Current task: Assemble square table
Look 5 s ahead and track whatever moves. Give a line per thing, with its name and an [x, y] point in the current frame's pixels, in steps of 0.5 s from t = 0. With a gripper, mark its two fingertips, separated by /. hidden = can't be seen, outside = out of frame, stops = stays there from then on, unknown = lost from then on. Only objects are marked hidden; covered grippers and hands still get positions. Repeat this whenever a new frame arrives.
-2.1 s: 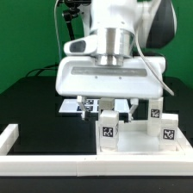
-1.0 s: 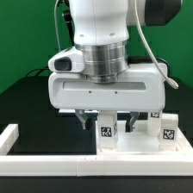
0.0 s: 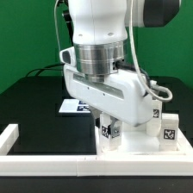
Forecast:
gripper: [102, 127]/[111, 133] [102, 127]/[102, 133] [102, 125]/[115, 134] [97, 126]/[122, 133] [95, 129]/[130, 130] [104, 129]/[119, 131] [106, 129]/[113, 133] [107, 128]/[109, 135] [102, 128]/[123, 136] [101, 131]/[134, 133] [105, 131]/[128, 132]

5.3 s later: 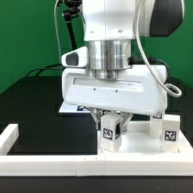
gripper: [105, 131]/[119, 133] [110, 129]/[115, 135] [113, 130]/[115, 136] [107, 125]/[130, 131] [100, 125]/[133, 128] [88, 130]/[123, 130] [89, 130]/[124, 129] [98, 130]/[126, 128] [104, 129]/[119, 129] [103, 128]/[115, 131] [114, 129]/[117, 134]

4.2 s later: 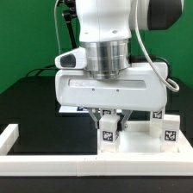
gripper: [104, 128]/[119, 130] [109, 128]/[117, 133] [117, 129]/[116, 135] [115, 126]/[119, 135] [107, 125]/[127, 133] [102, 131]/[134, 134] [105, 133]/[124, 134] [107, 132]/[119, 135] [112, 133]/[117, 138] [118, 133]/[115, 139] [119, 134]/[114, 140]

